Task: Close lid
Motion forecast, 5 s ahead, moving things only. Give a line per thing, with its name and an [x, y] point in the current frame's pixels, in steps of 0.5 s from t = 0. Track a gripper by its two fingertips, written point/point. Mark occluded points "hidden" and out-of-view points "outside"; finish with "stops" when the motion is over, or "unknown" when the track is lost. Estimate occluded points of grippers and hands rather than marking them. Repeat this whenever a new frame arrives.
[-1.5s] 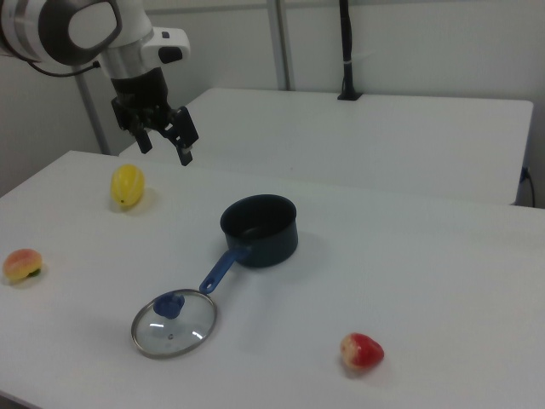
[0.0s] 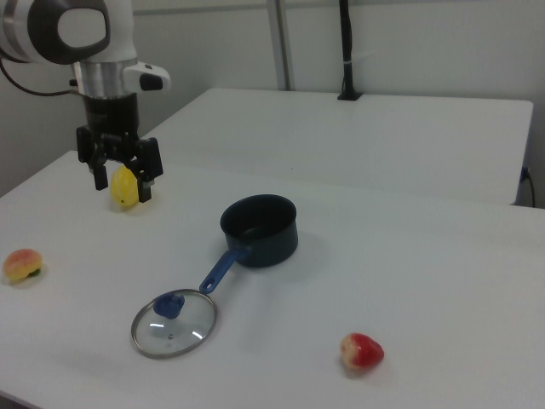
glass lid with blue knob: [174, 323] [174, 323] [174, 323] [174, 323] [174, 323] [174, 323] [174, 323] [172, 323] [167, 325] [162, 320] [149, 277]
gripper: [145, 200]/[105, 190] [131, 225]/[90, 216] [130, 254]/[89, 248] [142, 274]/[108, 269] [164, 278]/[132, 270] [185, 293]/[151, 284] [187, 302]/[154, 293] [186, 307]/[154, 299] [182, 311]/[160, 305] [172, 312]/[149, 306] [151, 282]/[127, 278]

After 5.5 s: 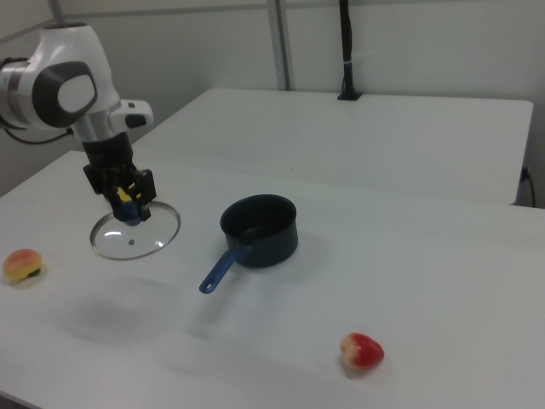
glass lid with blue knob: [135, 230] [177, 212] [215, 199] [235, 206] [245, 209] [250, 211] [253, 212] [255, 213] stops
gripper: [145, 220]/[121, 215] [177, 190]/[155, 184] [230, 187]/[208, 180] [248, 197]/[227, 189] [258, 200]/[238, 192] [260, 202]/[240, 195] [262, 204]/[242, 197] [265, 205]/[245, 198] [266, 205]/[246, 199] [269, 206]/[245, 199] [270, 198]/[241, 190]

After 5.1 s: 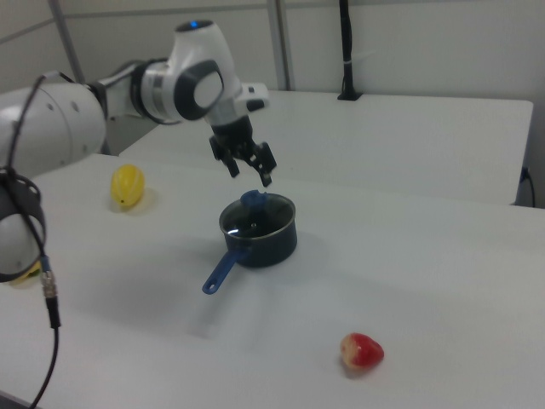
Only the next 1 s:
gripper: [267, 185]/[237, 176] [216, 163]/[184, 153] [166, 164]/[133, 151]

